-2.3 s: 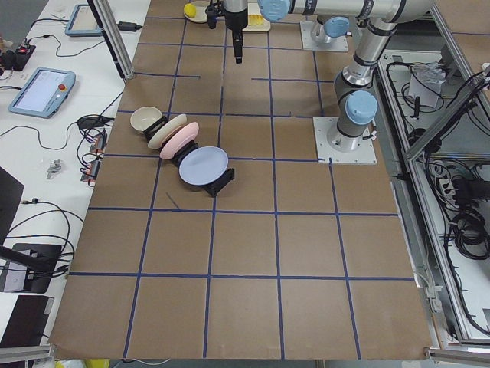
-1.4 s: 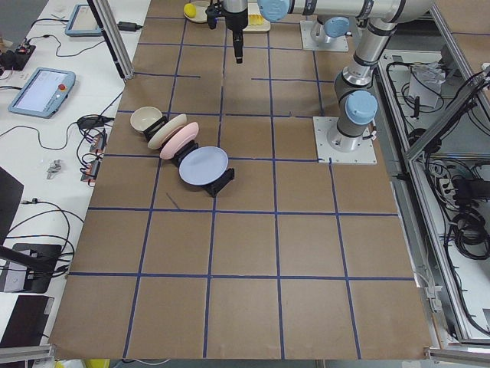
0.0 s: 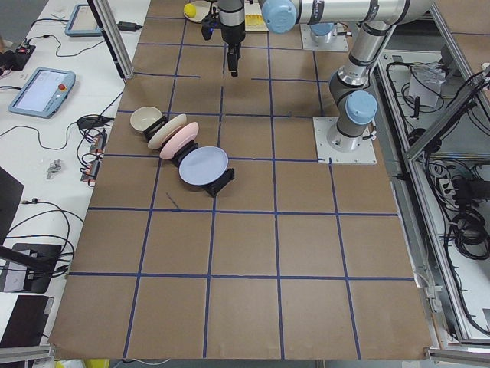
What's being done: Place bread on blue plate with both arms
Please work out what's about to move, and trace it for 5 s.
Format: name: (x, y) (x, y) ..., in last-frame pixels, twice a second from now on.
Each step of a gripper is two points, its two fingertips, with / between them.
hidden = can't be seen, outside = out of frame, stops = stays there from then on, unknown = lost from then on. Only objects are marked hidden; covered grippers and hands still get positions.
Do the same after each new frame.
blue plate: (204, 166) (204, 166) (204, 166) (204, 166) (204, 166) (204, 166) (204, 165) (205, 160) (209, 149) (221, 128) (233, 107)
left gripper: (234, 77)/(234, 71) (222, 109)/(223, 104) (209, 142)/(212, 136) (197, 174)/(201, 169) (194, 185)/(197, 179) (192, 193)/(195, 186) (194, 192)/(195, 188) (193, 187)/(195, 183) (197, 175)/(199, 171) (209, 151)/(210, 147) (221, 127)/(222, 123)

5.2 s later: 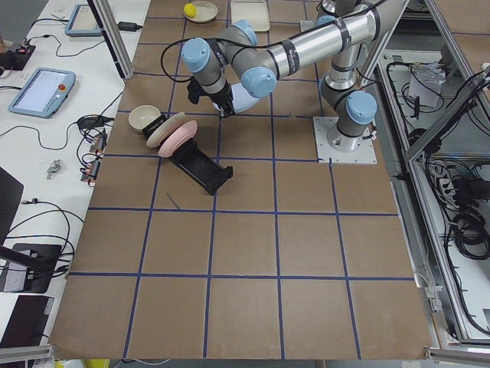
blue plate: (238, 97) hidden hidden (224, 69) stops
yellow bread: hidden hidden hidden hidden (230, 24) (229, 37) (227, 54) (225, 62) (222, 67) stops
left gripper: (227, 116)/(227, 112) (220, 100)/(220, 96) (213, 84)/(214, 80) (211, 82)/(212, 79) (211, 83)/(211, 78) (215, 83)/(215, 78) (221, 82)/(221, 77) (227, 75)/(227, 70) (233, 66)/(233, 62) (236, 62)/(236, 57) (235, 62)/(235, 57)
right gripper: outside outside outside outside (232, 27)/(232, 22) (230, 40)/(230, 35) (228, 57)/(228, 53) (227, 65)/(227, 59) (227, 69)/(227, 63) (228, 61)/(228, 55) (230, 44)/(230, 38)

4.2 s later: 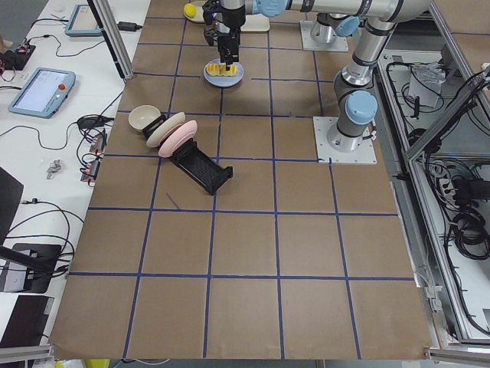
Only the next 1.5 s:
right gripper: (227, 71)/(227, 64) (229, 53)/(229, 47) (231, 35)/(231, 30) (232, 27)/(232, 21)

